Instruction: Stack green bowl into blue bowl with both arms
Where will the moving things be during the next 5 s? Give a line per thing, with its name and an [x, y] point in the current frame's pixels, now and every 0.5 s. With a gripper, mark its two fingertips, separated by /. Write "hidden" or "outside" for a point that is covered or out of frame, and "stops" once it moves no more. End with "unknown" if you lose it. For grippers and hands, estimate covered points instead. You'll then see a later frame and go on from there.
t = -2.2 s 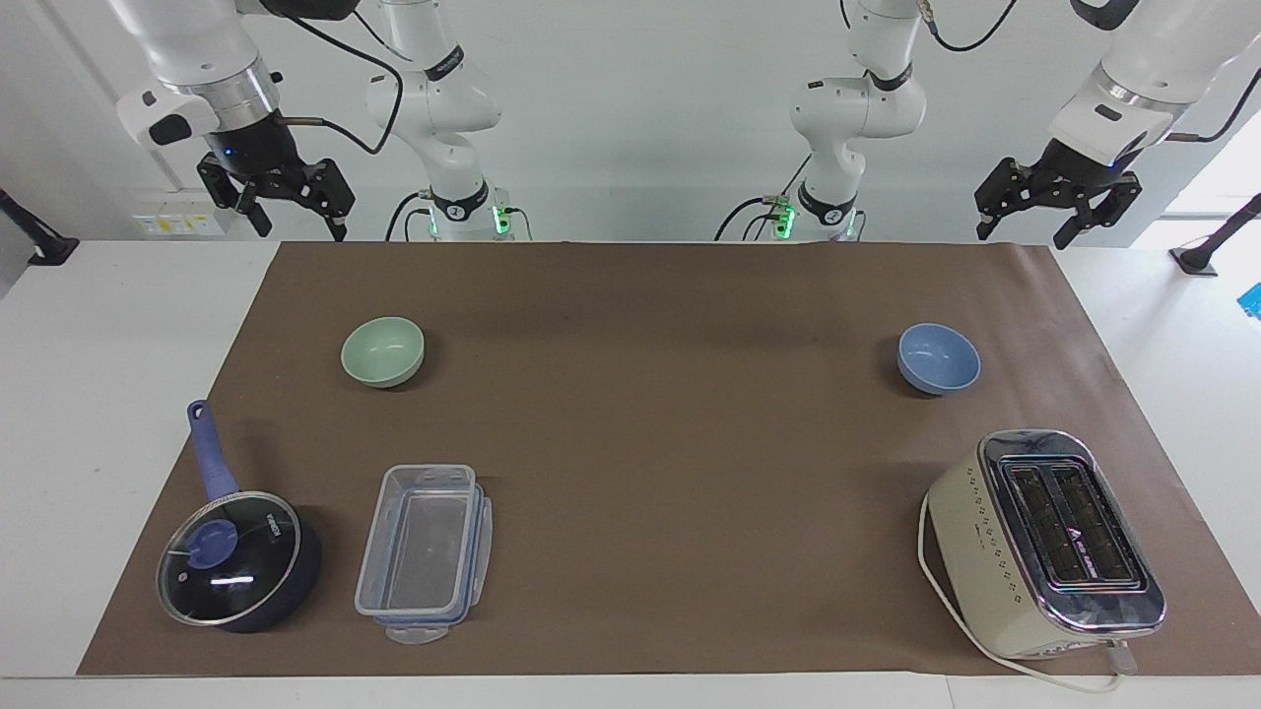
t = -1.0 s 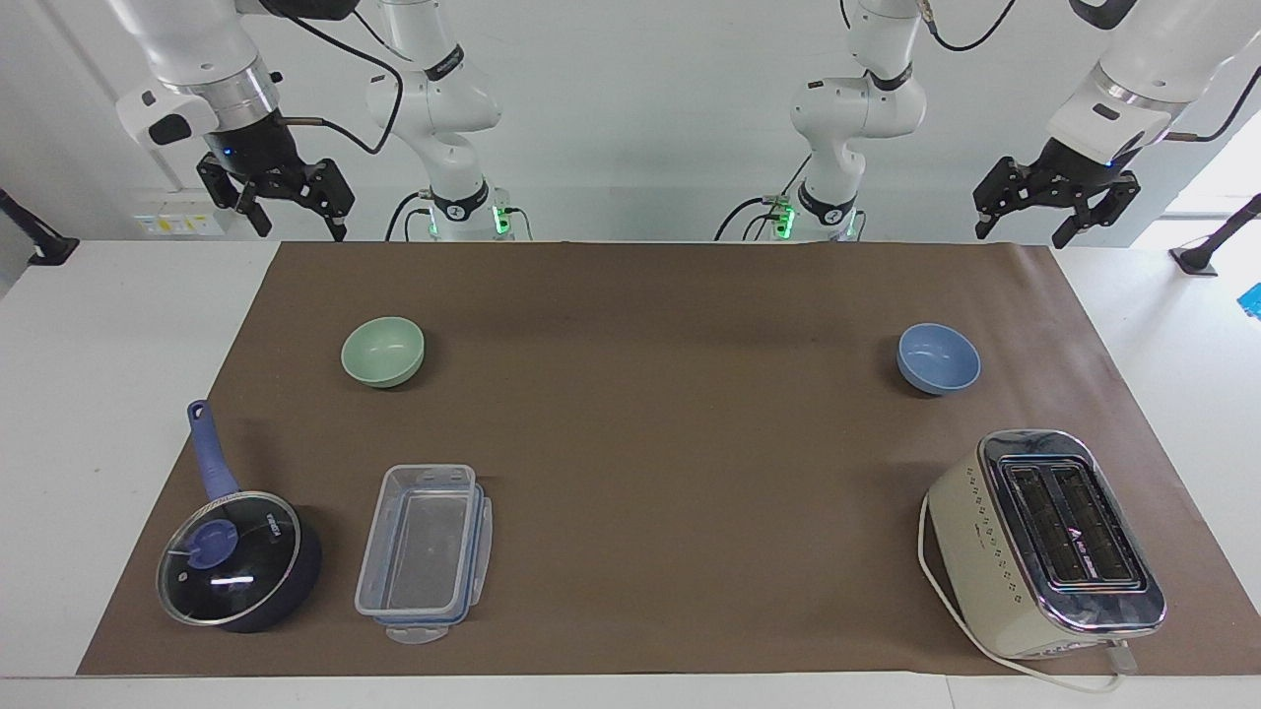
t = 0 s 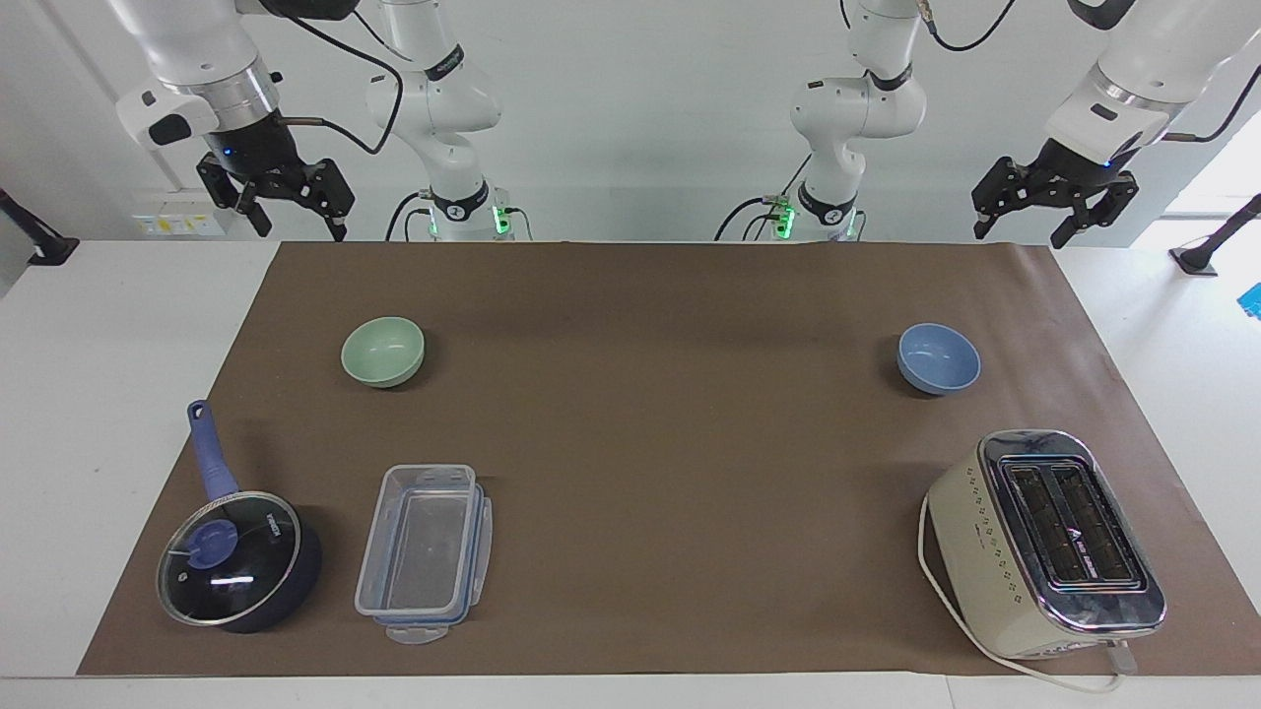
blue bowl: [938, 358] [938, 358] [938, 358] [938, 358] [938, 358] [938, 358] [938, 358] [938, 358] [935, 354] [901, 340] [859, 327]
robot's left gripper: [985, 234]/[1056, 241] [985, 234]/[1056, 242] [985, 233]/[1056, 241] [985, 234]/[1056, 242] [986, 256]/[1055, 265] [994, 314]/[1053, 322] [960, 343]/[1011, 352] [960, 357]/[998, 363] [968, 363]/[971, 364] [965, 348]/[968, 349] [867, 337]/[869, 338]

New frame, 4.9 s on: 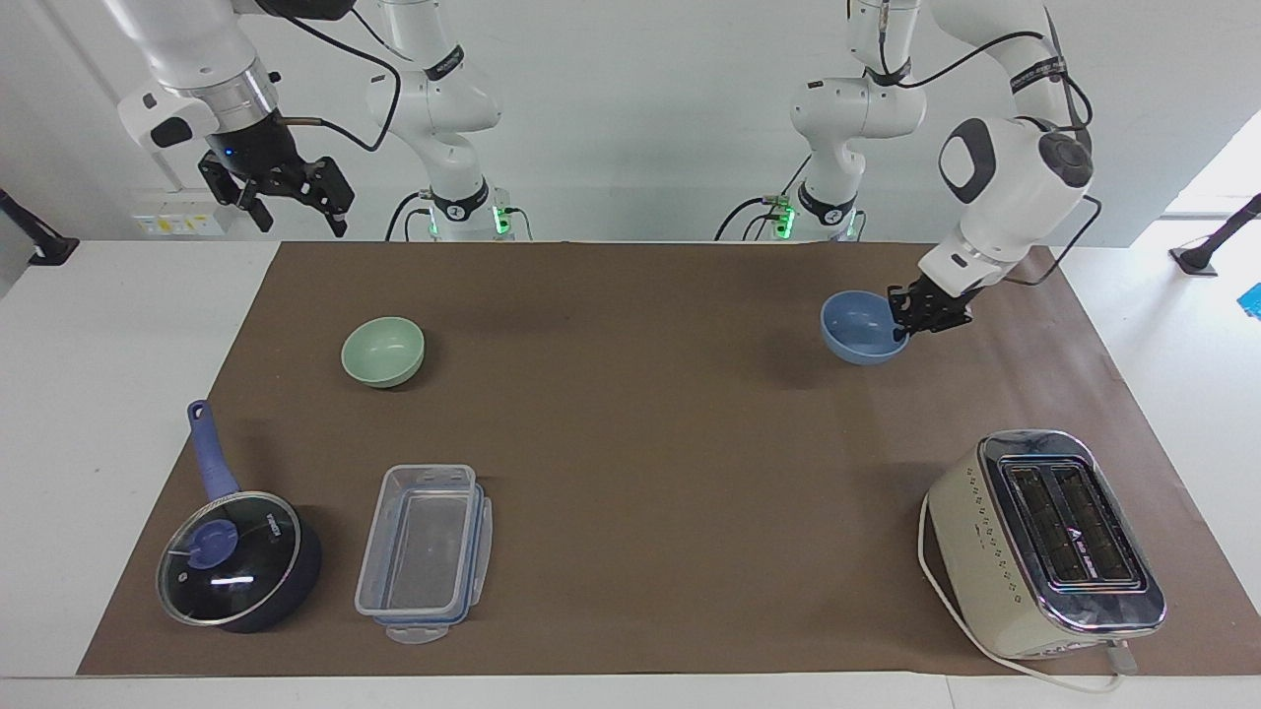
blue bowl: [863, 327] [803, 325] [728, 332] [665, 347] stops
green bowl: [382, 353] [382, 353] [382, 353] [382, 353] [382, 353] [382, 353] [383, 353] [384, 345] [376, 309] [433, 306] [568, 308]
robot's left gripper: [897, 339]/[900, 339] [775, 337]/[778, 338] [697, 350]/[699, 350] [686, 354]/[707, 356] [720, 353]/[774, 359] [868, 286]/[931, 298] [948, 257]/[1018, 268] [960, 255]/[1033, 266] [993, 251]/[1065, 259] stops
robot's right gripper: [270, 227]/[339, 232] [252, 252]/[320, 255] [271, 291]/[338, 291] [290, 331]/[350, 328] [316, 357]/[371, 352] [327, 370]/[380, 365] [349, 372]/[364, 371] [338, 350]/[341, 350] [339, 312]/[342, 312] [435, 309]/[438, 308] [564, 323]/[567, 322]

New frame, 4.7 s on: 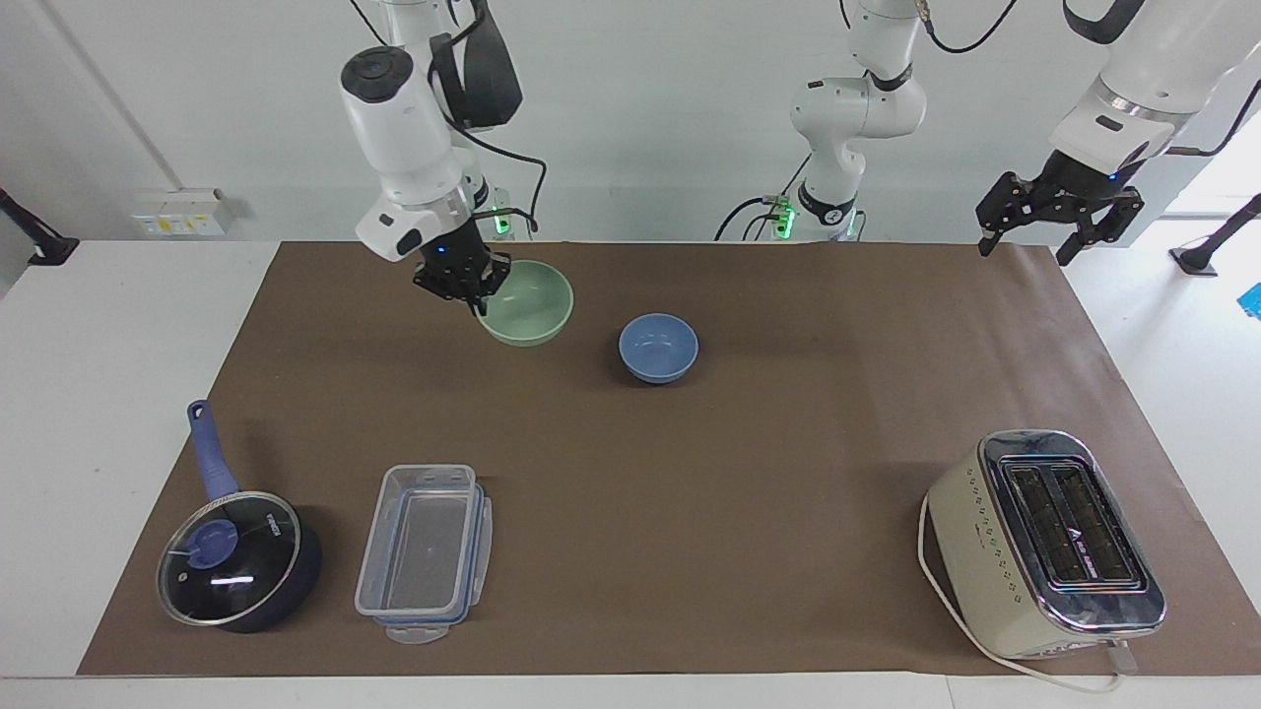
green bowl: [524, 303] [591, 311] [632, 321] [658, 328] [665, 331] [667, 334] stops
robot's right gripper: [478, 312]/[481, 312] [582, 327]/[585, 326] [606, 335]/[609, 335] [622, 335]/[624, 334] [630, 340]/[632, 339] [627, 342]/[630, 341] [625, 342]/[630, 342] [606, 339]/[650, 334] [556, 329]/[614, 326] [510, 301]/[575, 302] [469, 264]/[539, 268]

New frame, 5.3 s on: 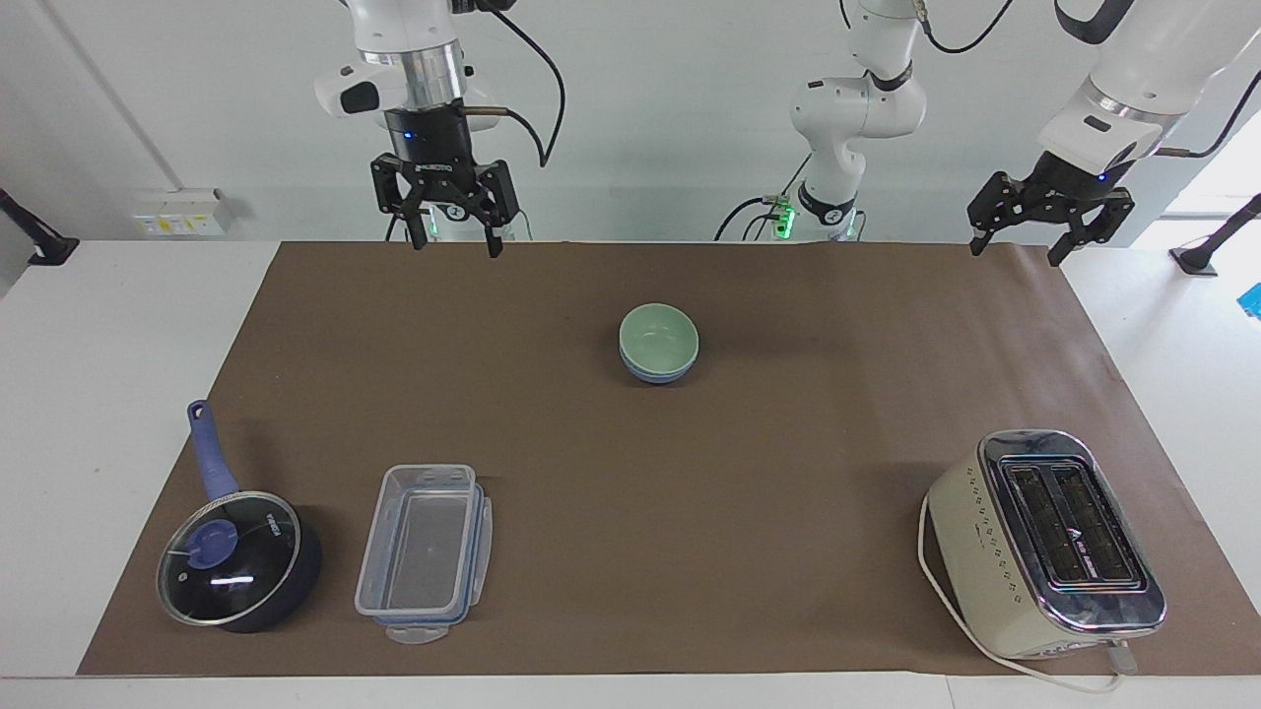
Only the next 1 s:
robot's right gripper: [420, 244]/[490, 252] [297, 202]/[357, 220] [236, 198]/[303, 211]

